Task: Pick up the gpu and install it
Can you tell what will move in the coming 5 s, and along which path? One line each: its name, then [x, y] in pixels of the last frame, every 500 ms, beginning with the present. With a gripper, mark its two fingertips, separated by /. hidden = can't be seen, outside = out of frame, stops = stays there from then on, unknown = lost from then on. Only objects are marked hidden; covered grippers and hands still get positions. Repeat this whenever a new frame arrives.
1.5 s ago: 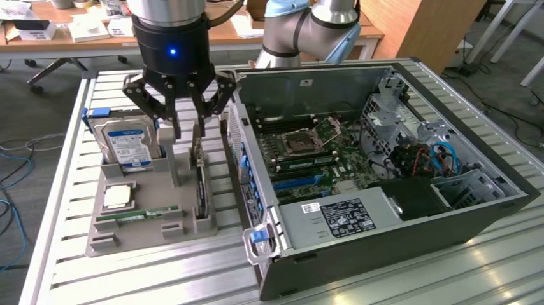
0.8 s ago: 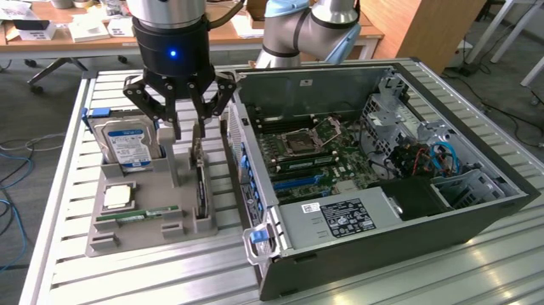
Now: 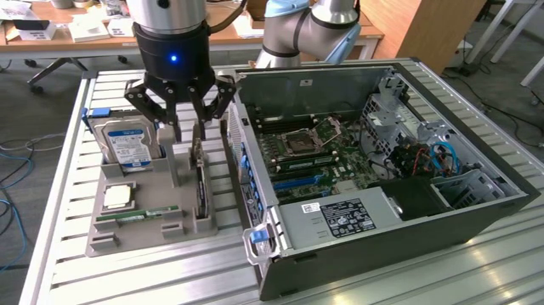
gripper: [201, 138]/[180, 140] [202, 140]/[180, 142] [202, 142]/[180, 144] [202, 142]/[180, 144] [202, 143]/[181, 144] [202, 142]/[181, 144] [203, 142]/[182, 144] [203, 143]/[182, 145] [203, 146]/[183, 148] [204, 150]/[183, 152] [204, 154]/[184, 156]

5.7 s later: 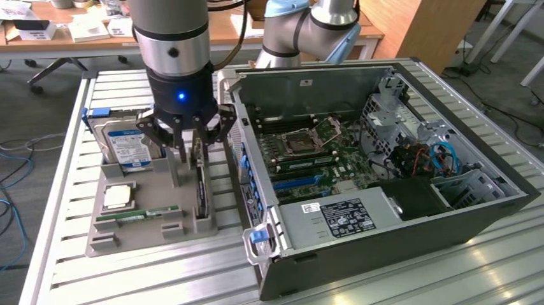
gripper: [204, 159]/[185, 161] [205, 161]/[185, 163] [206, 161]/[186, 163] [208, 161]/[188, 163] [208, 161]/[188, 163] [208, 164]/[189, 166] [208, 167]/[189, 169] stops

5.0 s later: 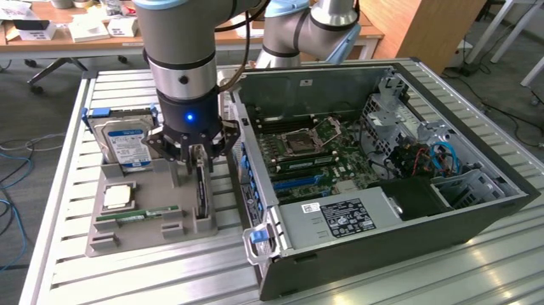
gripper: [209, 171]/[190, 173] [210, 171]/[191, 173] [210, 172]/[191, 173] [211, 174]/[192, 176] [211, 176]/[192, 178] [211, 177]/[193, 179] [211, 178]/[193, 180] [210, 178]/[192, 180] [210, 180]/[192, 182] stops

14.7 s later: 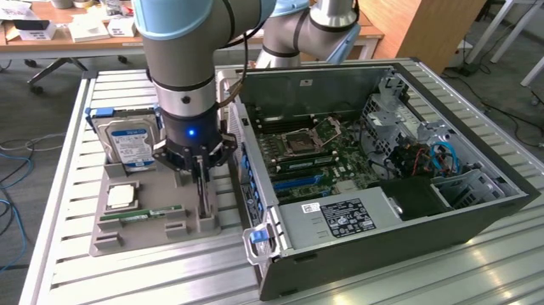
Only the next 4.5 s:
graphics card: [201, 176] [201, 172] [200, 168] [199, 162] [198, 156] [197, 150] [196, 142] [195, 133] [194, 125] [193, 117]
gripper: [205, 181]/[196, 182] [205, 176]/[195, 177] [204, 171]/[194, 172] [204, 166]/[194, 167] [203, 160]/[193, 161] [202, 152]/[192, 153] [202, 144]/[191, 145] [201, 136]/[190, 137] [200, 126]/[188, 127] [199, 117]/[187, 118]

